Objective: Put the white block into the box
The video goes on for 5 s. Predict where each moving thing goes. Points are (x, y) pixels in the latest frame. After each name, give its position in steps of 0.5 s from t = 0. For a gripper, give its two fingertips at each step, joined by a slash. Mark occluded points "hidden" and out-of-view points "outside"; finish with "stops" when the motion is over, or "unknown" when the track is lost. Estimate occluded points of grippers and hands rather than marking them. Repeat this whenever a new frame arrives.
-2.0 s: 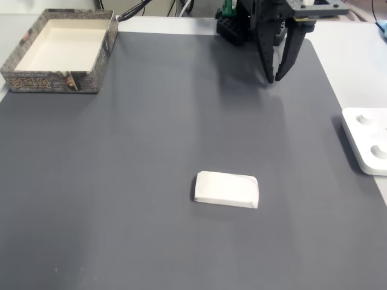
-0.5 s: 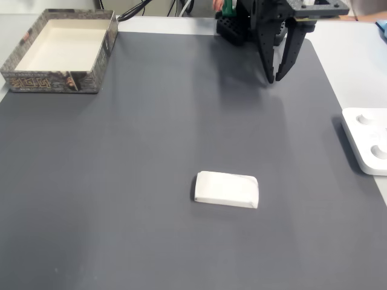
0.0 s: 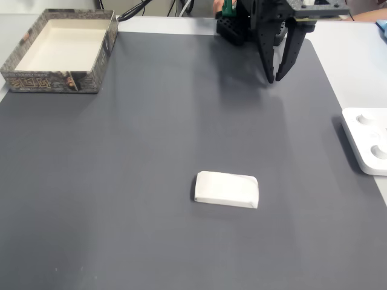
black robot gripper: (270, 83)/(278, 80) (270, 83)/(278, 80) (270, 83)/(278, 80) (262, 75)/(269, 73) (260, 72)/(267, 70) (255, 87)/(262, 85) (236, 115)/(245, 114) (226, 141)/(234, 140) (222, 158)/(230, 158) (223, 175)/(232, 175) (228, 182)/(236, 180)

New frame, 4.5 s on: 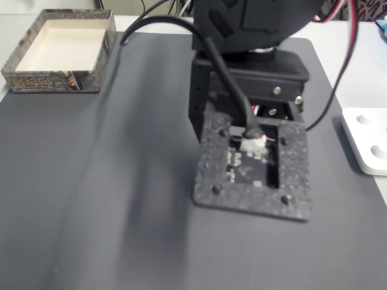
black robot gripper: (223, 175)/(232, 175) (228, 182)/(236, 180) (232, 188)/(241, 186) (232, 188)/(238, 183) (232, 187)/(236, 180) (232, 182)/(236, 167) (225, 181)/(231, 149) (226, 180)/(232, 140) (226, 188)/(232, 146) (226, 195)/(232, 152) (226, 200)/(232, 156)

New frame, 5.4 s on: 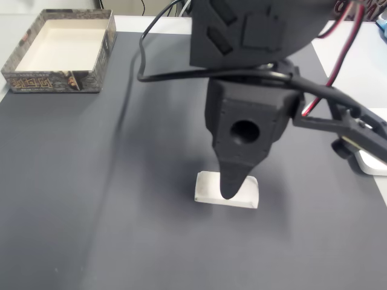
white block: (227, 190) (227, 190) (227, 190) (227, 190) (227, 190) (227, 190) (227, 190) (227, 190) (227, 190) (227, 189) (233, 170)
black robot gripper: (227, 198)/(233, 155) (227, 199)/(232, 156) (226, 202)/(232, 159) (226, 204)/(232, 161) (226, 205)/(232, 162) (226, 205)/(232, 164) (226, 206)/(232, 167) (227, 206)/(232, 171) (228, 205)/(233, 175) (229, 204)/(233, 176) (233, 183)/(238, 158)

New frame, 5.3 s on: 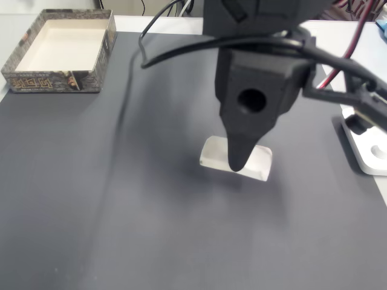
white block: (236, 158) (246, 132) (257, 105) (225, 71) (183, 34) (152, 8) hidden (65, 10) (61, 34) (64, 49) (65, 54)
black robot gripper: (236, 171)/(241, 147) (244, 142)/(256, 119) (253, 113)/(270, 91) (216, 75)/(237, 59) (167, 34)/(192, 27) (131, 4)/(158, 4) outside (52, 4)/(81, 10) (50, 30)/(75, 35) (53, 46)/(77, 49) (55, 52)/(78, 54)

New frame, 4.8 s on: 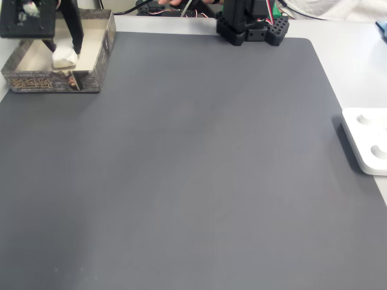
black robot gripper: (54, 51)/(77, 54) (55, 53)/(78, 56) (51, 54)/(96, 53) (32, 37)/(83, 41) (40, 18)/(81, 25) (79, 14)/(98, 17) (124, 13)/(132, 13) (167, 19)/(175, 18) (217, 44)/(225, 42) (245, 61)/(253, 58) (259, 72)/(266, 69)

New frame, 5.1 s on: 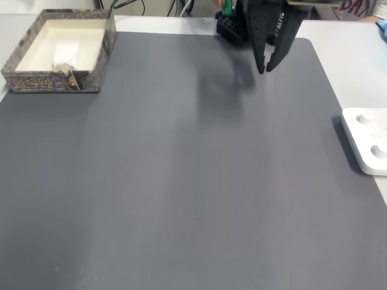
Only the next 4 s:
black robot gripper: (261, 74)/(268, 71) (264, 80)/(272, 79) (264, 86)/(270, 84) (262, 84)/(269, 82) stops

